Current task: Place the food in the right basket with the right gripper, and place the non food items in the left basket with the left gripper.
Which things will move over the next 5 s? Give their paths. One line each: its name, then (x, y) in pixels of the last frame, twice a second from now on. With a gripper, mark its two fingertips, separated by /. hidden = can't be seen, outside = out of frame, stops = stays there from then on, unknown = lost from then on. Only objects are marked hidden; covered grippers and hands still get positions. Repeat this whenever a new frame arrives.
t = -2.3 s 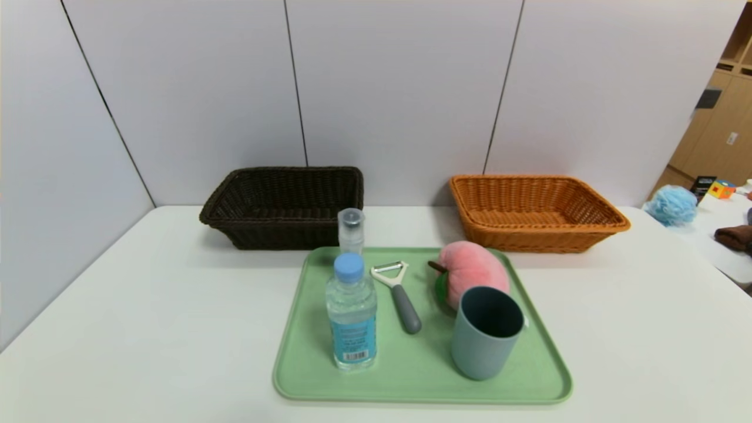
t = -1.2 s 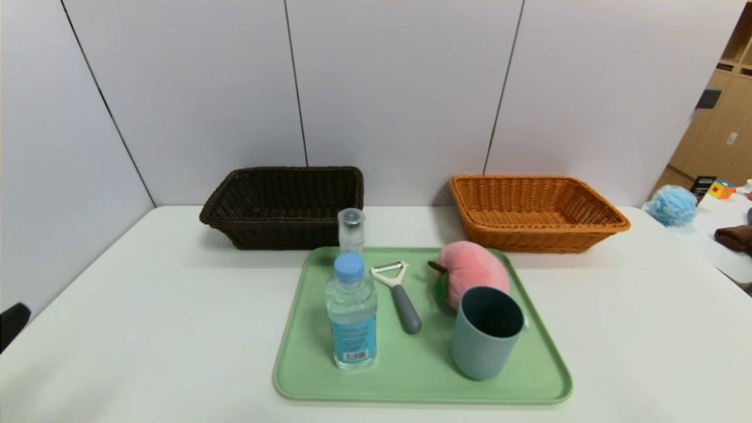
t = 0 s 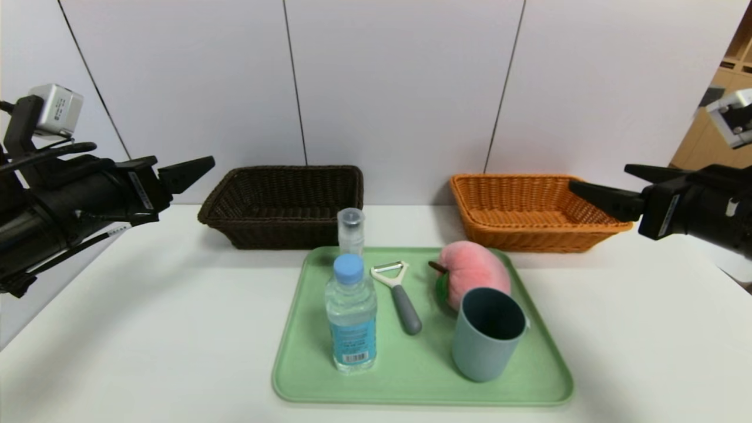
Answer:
blue-grey plastic cup: (486, 333) (486, 333) (486, 333) (486, 333) (486, 333) (486, 333) (486, 333) (488, 333) (490, 330) (484, 247) (462, 157)
robot's left gripper: (152, 163)/(207, 161) (162, 173)/(215, 169) (162, 180)/(214, 175) (162, 184)/(215, 179) (161, 182)/(214, 177) (161, 181)/(214, 176) (162, 181)/(214, 176) (163, 182)/(215, 177) (164, 184)/(215, 179) (163, 183)/(215, 178) (142, 178)/(200, 171)
robot's right gripper: (578, 187)/(634, 171) (561, 298)/(609, 263) (582, 389)/(619, 326) (561, 414)/(587, 340) (517, 391)/(545, 328) (478, 369)/(508, 314) (458, 368)/(488, 316) (456, 348)/(479, 312) (457, 346)/(479, 311) (452, 297)/(480, 262) (428, 155)/(462, 137)

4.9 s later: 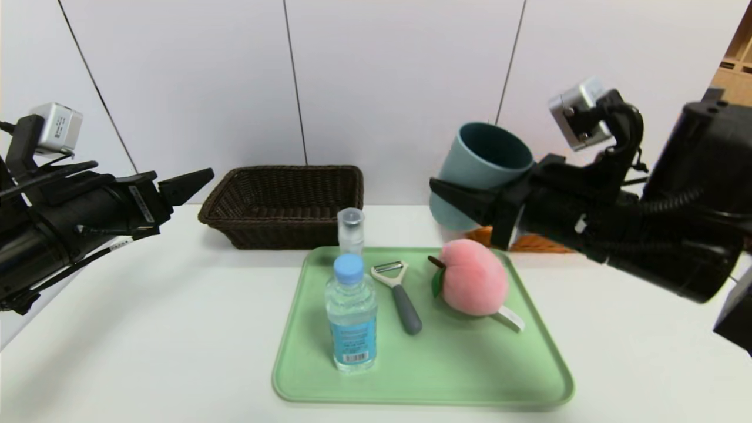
blue-grey plastic cup: (479, 176) (412, 121) (352, 132) (324, 174) (328, 182) (322, 199) (284, 207) (275, 209) stops
robot's left gripper: (153, 179)/(207, 174) (135, 178)/(196, 174) (139, 164)/(199, 161) (149, 167)/(207, 165) (151, 174)/(209, 172) (152, 174)/(210, 172) (152, 174)/(210, 173) (153, 175)/(211, 172) (157, 177)/(213, 173) (171, 180)/(226, 176) (173, 181)/(228, 178)
robot's right gripper: (439, 187)/(471, 164) (381, 128)/(411, 115) (316, 142)/(344, 128) (303, 179)/(329, 164) (307, 184)/(332, 169) (309, 186)/(339, 168) (316, 173)/(351, 153) (374, 122)/(413, 107) (415, 157)/(457, 138) (442, 270)/(482, 222) (406, 344)/(443, 273)

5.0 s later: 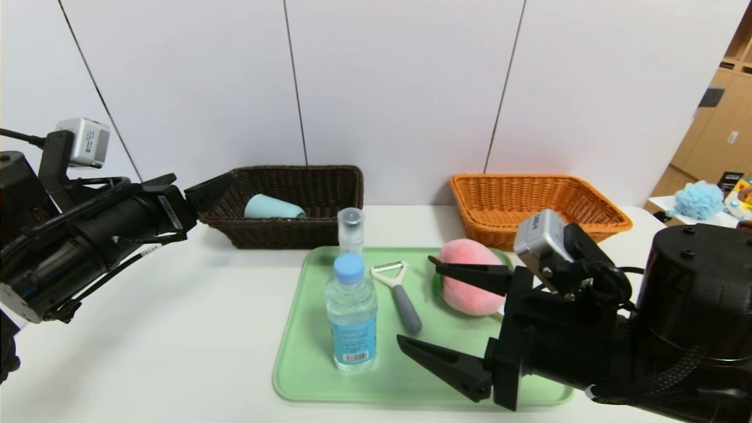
water bottle with blue cap: (351, 315) (351, 315) (348, 313) (346, 311) (346, 311) (345, 311) (345, 311) (348, 309) (350, 301) (393, 240) (490, 156)
robot's right gripper: (406, 344)/(443, 273) (365, 371)/(406, 303) (328, 354)/(373, 294) (312, 350)/(357, 295) (307, 334)/(354, 286) (308, 336)/(354, 288) (309, 336)/(355, 288) (314, 325)/(358, 283) (328, 314)/(350, 292) (338, 263)/(363, 242) (489, 137)/(510, 130)

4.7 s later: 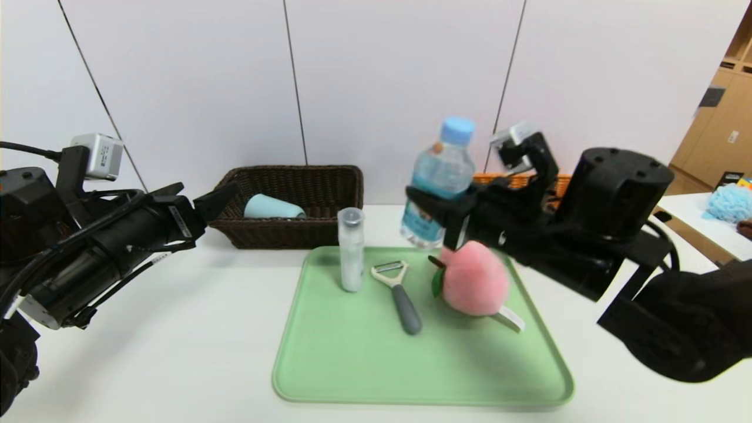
water bottle with blue cap: (437, 184) (537, 132) (556, 146) (568, 160) (570, 169) (567, 180) (560, 190) (553, 199) stops
robot's right gripper: (406, 196)/(428, 183) (521, 129)/(543, 123) (540, 146)/(562, 142) (550, 160)/(571, 156) (556, 171)/(577, 167) (557, 171)/(578, 167) (554, 170)/(589, 165) (558, 159)/(603, 152) (566, 123)/(620, 113) (525, 180)/(574, 162) (526, 258)/(571, 231)

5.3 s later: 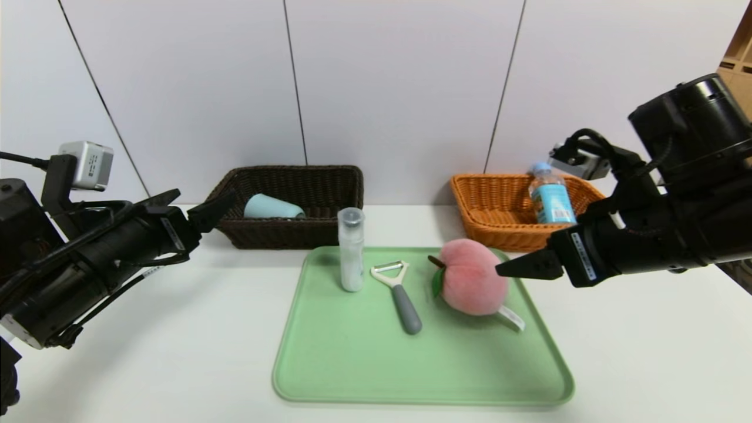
pink plush peach: (472, 277) (472, 277) (471, 277) (470, 273) (479, 249) (488, 225) (499, 204) (512, 184) (516, 186) (515, 196) (510, 196)
robot's left gripper: (177, 195)/(231, 194) (173, 204)/(227, 203) (167, 210)/(223, 210) (161, 209)/(217, 208) (158, 206)/(214, 206) (157, 207)/(213, 206) (157, 205)/(213, 204) (159, 204)/(215, 203) (164, 206)/(219, 205) stops
robot's right gripper: (508, 271)/(555, 249) (467, 270)/(521, 260) (459, 283)/(514, 275) (454, 292)/(507, 284) (460, 290)/(493, 284) (478, 278)/(495, 274) (535, 187)/(554, 184) (534, 167)/(551, 166) (519, 196)/(534, 195) (516, 205)/(539, 204) (511, 198)/(551, 195)

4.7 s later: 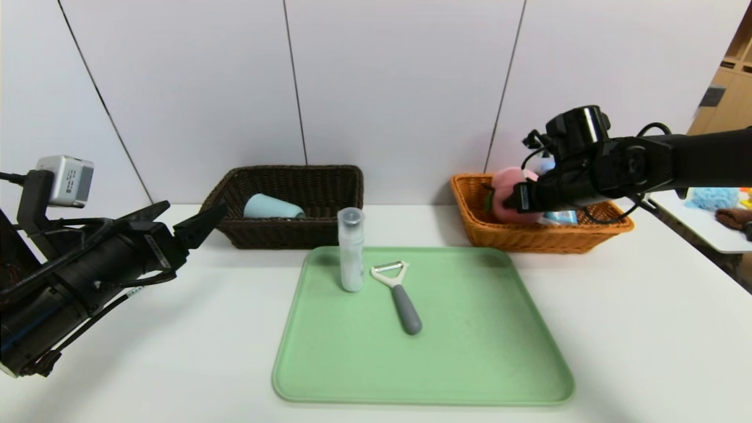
pink plush peach: (515, 196) (505, 197) (496, 197) (490, 197) stops
robot's left gripper: (166, 209)/(222, 207) (165, 208)/(220, 206) (163, 207)/(219, 205) (166, 167)/(224, 162) (266, 168)/(328, 174) (303, 233)/(361, 254) (313, 259)/(368, 279) (326, 260)/(378, 276) (334, 253)/(384, 265) (334, 250)/(383, 261) (339, 252)/(378, 260)
robot's right gripper: (513, 205)/(545, 203) (513, 187)/(558, 184) (516, 185)/(566, 182) (535, 184)/(592, 181) (566, 215)/(630, 210) (571, 222)/(636, 215) (570, 226)/(635, 219) (569, 230)/(633, 222) (572, 231)/(637, 223) (573, 238)/(638, 229) (574, 241)/(638, 232)

